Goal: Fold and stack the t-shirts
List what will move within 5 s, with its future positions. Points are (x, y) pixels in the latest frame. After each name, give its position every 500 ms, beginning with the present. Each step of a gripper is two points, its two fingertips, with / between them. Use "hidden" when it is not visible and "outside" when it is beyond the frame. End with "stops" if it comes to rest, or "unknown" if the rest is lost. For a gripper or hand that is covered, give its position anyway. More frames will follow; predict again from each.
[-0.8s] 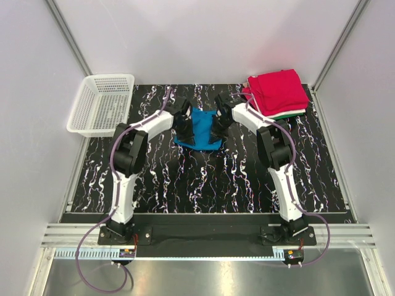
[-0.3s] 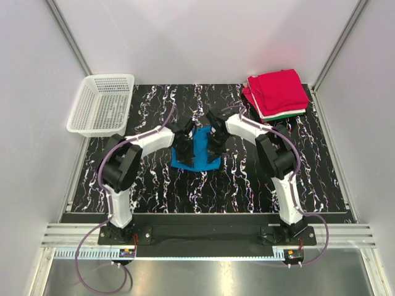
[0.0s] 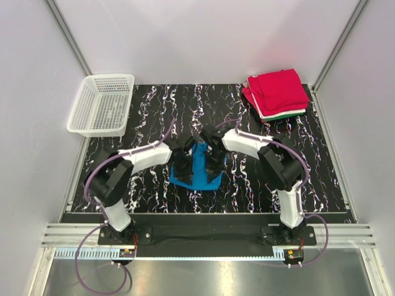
folded blue t-shirt: (197, 167) (196, 176) (196, 176) (196, 176) (196, 176) (196, 176) (196, 176) (196, 176) (197, 174) (197, 167) (199, 156)
robot's left gripper: (191, 184)/(191, 184) (187, 180)/(197, 180) (170, 161)/(180, 160) (170, 166)/(180, 165) (172, 168)/(181, 168) (173, 168)/(181, 168) (175, 169)/(182, 168) (180, 167)/(180, 167) (180, 165)/(180, 165) (181, 153)/(181, 153) (180, 140)/(180, 140)
robot's right gripper: (209, 182)/(209, 182) (205, 171)/(209, 171) (214, 169)/(224, 168) (214, 168)/(225, 167) (210, 168)/(221, 167) (210, 169)/(220, 168) (211, 168)/(218, 167) (214, 168)/(214, 168) (215, 161)/(215, 161) (218, 151)/(218, 151) (220, 140)/(220, 140)

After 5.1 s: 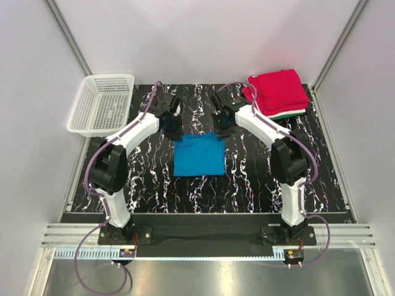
folded blue t-shirt: (199, 155) (198, 146) stops
robot's left gripper: (181, 140)/(181, 140) (180, 132)/(180, 132) (172, 134)/(179, 133) (172, 124)/(177, 122) (184, 132)/(188, 131) (182, 140)/(185, 140) (180, 142)/(182, 141) (179, 143)/(181, 142) (175, 145)/(178, 144) (156, 133)/(162, 131) (166, 166)/(173, 164)
robot's right gripper: (220, 139)/(220, 139) (219, 135)/(219, 135) (224, 132)/(231, 132) (224, 104)/(229, 105) (214, 126)/(217, 127) (210, 145)/(213, 145) (212, 146)/(215, 146) (219, 141)/(222, 141) (225, 141)/(228, 141) (232, 123)/(237, 124) (233, 160)/(240, 162)

